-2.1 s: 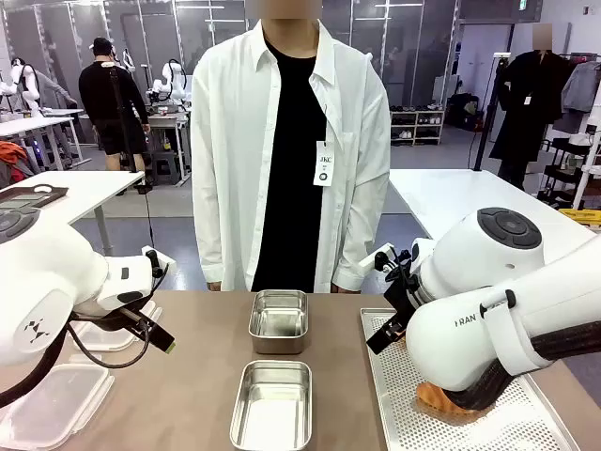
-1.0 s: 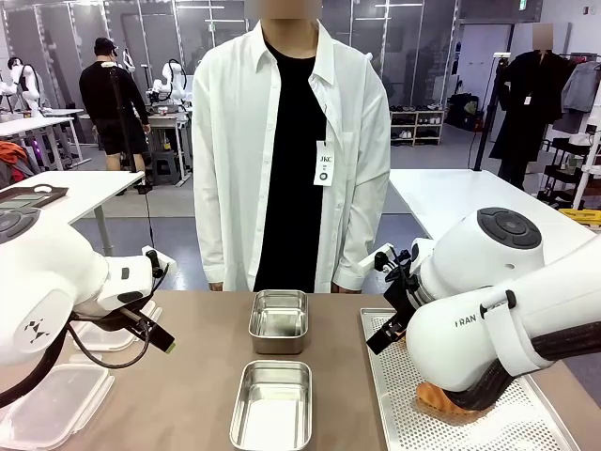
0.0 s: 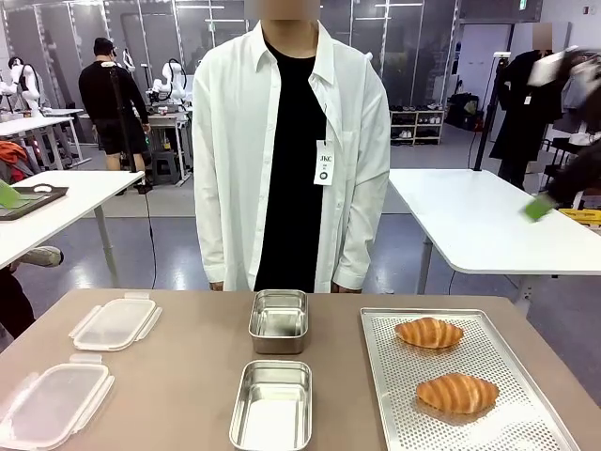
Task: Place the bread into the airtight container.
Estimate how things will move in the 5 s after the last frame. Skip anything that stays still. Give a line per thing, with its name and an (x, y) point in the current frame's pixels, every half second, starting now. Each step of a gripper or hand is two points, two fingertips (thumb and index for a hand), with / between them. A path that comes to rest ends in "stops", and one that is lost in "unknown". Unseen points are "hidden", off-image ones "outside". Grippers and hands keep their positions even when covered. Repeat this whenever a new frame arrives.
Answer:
robot's left gripper: (23, 209)/(8, 200) outside stops
robot's right gripper: (557, 194)/(530, 214) outside outside outside (569, 214)/(597, 256) (499, 284)/(516, 324) (472, 317)/(482, 358) (462, 339)/(469, 375) (463, 359)/(473, 396) (464, 371)/(475, 407) (463, 387)/(469, 407)

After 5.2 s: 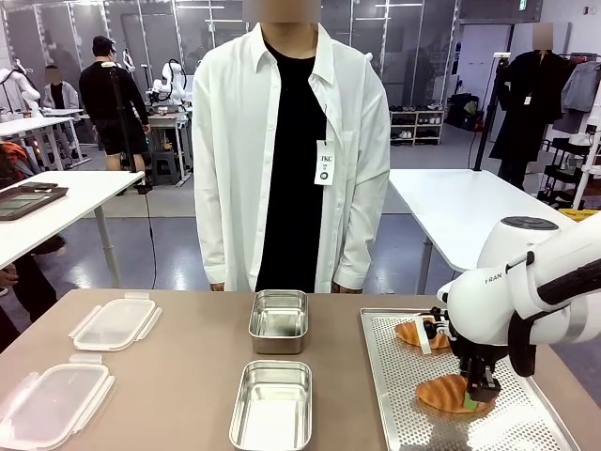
golden croissant: (456, 394) (454, 381) (424, 328) (350, 345) (290, 359) (291, 363) (293, 374) (281, 399) (271, 414) (272, 416) (275, 416)
robot's right gripper: (464, 391)/(467, 402) (461, 383)/(463, 389) (432, 330)/(433, 336) (337, 347)/(336, 354) (299, 361)/(297, 368) (299, 360)/(297, 367) (307, 374)/(303, 381) (282, 404)/(274, 407) (273, 414)/(265, 415) (296, 402)/(246, 408) (302, 404)/(252, 408)

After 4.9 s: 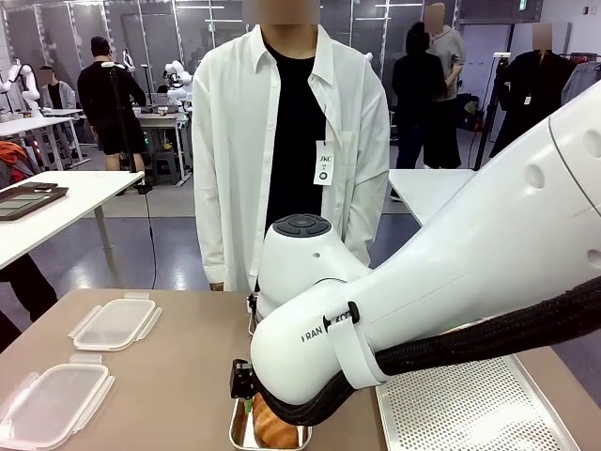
clear plastic lid: (52, 405) (52, 405) (52, 405) (52, 405) (52, 405) (52, 405) (52, 405) (125, 378) (249, 363) (271, 401) (271, 402)
hand on the left: (224, 302)/(219, 313) (225, 302)/(220, 313) (226, 302)/(221, 314) (227, 302)/(222, 313) (232, 297)/(227, 307) (208, 298)/(202, 306) (143, 344)/(126, 353) (144, 359)/(122, 377) (208, 339)/(196, 362) (235, 390)/(224, 406) (255, 409)/(248, 425)
hand on the right: (334, 297)/(339, 311) (334, 297)/(339, 311) (334, 297)/(339, 311) (335, 297)/(340, 311) (337, 295)/(341, 308) (335, 289)/(331, 301) (325, 307)/(313, 320) (313, 339)/(304, 362) (307, 361)/(309, 391) (309, 396)/(321, 414) (295, 389)/(300, 408)
robot's right gripper: (297, 403)/(251, 407) (300, 403)/(249, 408) (299, 403)/(249, 408) (300, 403)/(249, 408) (319, 359)/(266, 366) (426, 298)/(374, 302) (544, 267)/(505, 276) (534, 288)/(508, 301) (449, 320)/(425, 330) outside outside

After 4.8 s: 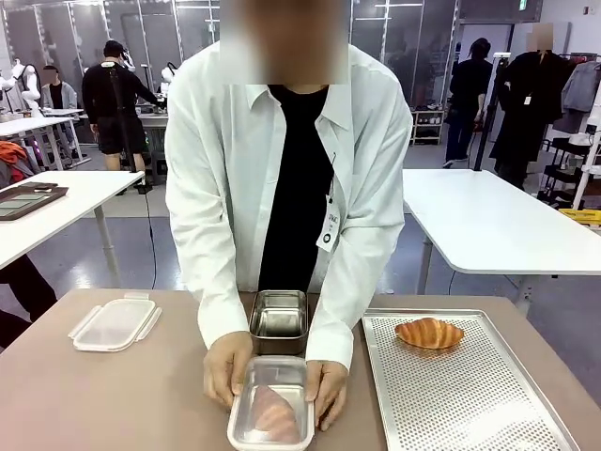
hand on the left: (238, 392)/(231, 409) (281, 434)/(273, 449) (248, 322)/(237, 342) (250, 307)/(241, 322) (253, 293)/(244, 303) (257, 284)/(251, 291) (263, 279)/(258, 284) (277, 282)/(273, 288) (250, 280)/(244, 287) (243, 283)/(238, 290) (241, 284)/(236, 291)
hand on the right: (310, 399)/(317, 418) (273, 374)/(275, 392) (286, 299)/(288, 334) (312, 294)/(315, 318) (338, 289)/(342, 301) (357, 284)/(362, 292) (372, 280)/(377, 287) (368, 283)/(368, 288) (345, 286)/(345, 292) (334, 289)/(335, 296) (335, 289)/(336, 297)
robot's right gripper: outside outside outside outside outside (592, 296)/(572, 314) (475, 302)/(472, 337) (441, 324)/(445, 359) (440, 324)/(444, 360) (432, 311)/(439, 344) (434, 305)/(442, 332)

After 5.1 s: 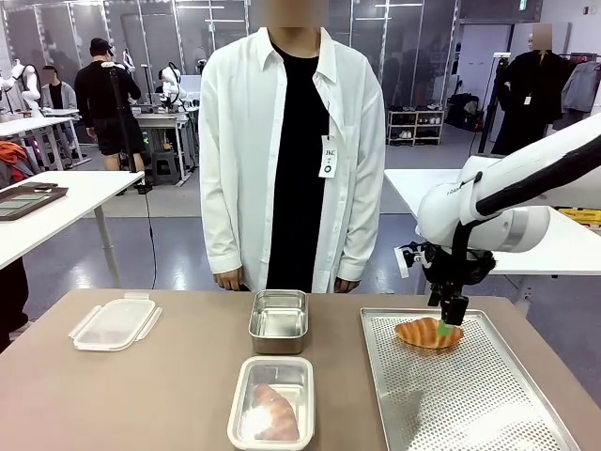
golden croissant: (429, 333) (429, 333) (429, 332) (428, 330) (428, 316) (409, 290) (344, 301) (306, 304) (281, 304) stops
robot's right gripper: (433, 307)/(441, 333) (433, 314)/(440, 339) (431, 323)/(436, 341) (431, 327)/(435, 341) (433, 317)/(433, 322) (419, 288)/(419, 293) (348, 301)/(347, 306) (303, 310)/(302, 314) (285, 306)/(284, 310) (285, 306)/(284, 310) (285, 302)/(281, 306)

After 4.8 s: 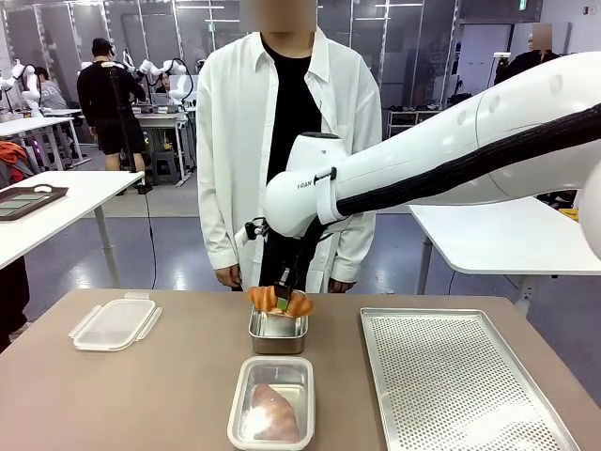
golden croissant: (281, 302) (275, 302) (276, 308) (277, 310) (280, 322) stops
clear plastic lid: (116, 323) (116, 323) (116, 323) (116, 323) (116, 323) (116, 323) (116, 323) (119, 320) (122, 318) (153, 296) (234, 247)
hand on the left: (239, 280)/(236, 288) (237, 282)/(234, 289) (235, 283)/(232, 290) (234, 283)/(230, 290) (232, 283)/(228, 291) (228, 284)/(223, 292) (220, 285)/(214, 293) (200, 285)/(188, 294) (179, 286)/(163, 294) (188, 270)/(176, 277) (228, 231)/(221, 239)
hand on the right: (330, 289)/(331, 298) (327, 290)/(329, 299) (325, 290)/(327, 299) (324, 290)/(326, 299) (322, 290)/(324, 299) (319, 290)/(321, 299) (312, 289)/(314, 298) (292, 285)/(293, 295) (271, 280)/(272, 291) (249, 270)/(246, 286) (263, 237)/(264, 249)
robot's right gripper: (285, 304)/(282, 308) (278, 300)/(271, 302) (279, 310)/(272, 310) (293, 308)/(259, 309) (293, 308)/(263, 310) (291, 309)/(263, 311) (291, 309)/(263, 311) (291, 309)/(263, 311) (305, 295)/(277, 296) (366, 258)/(335, 258) (508, 238)/(474, 234)

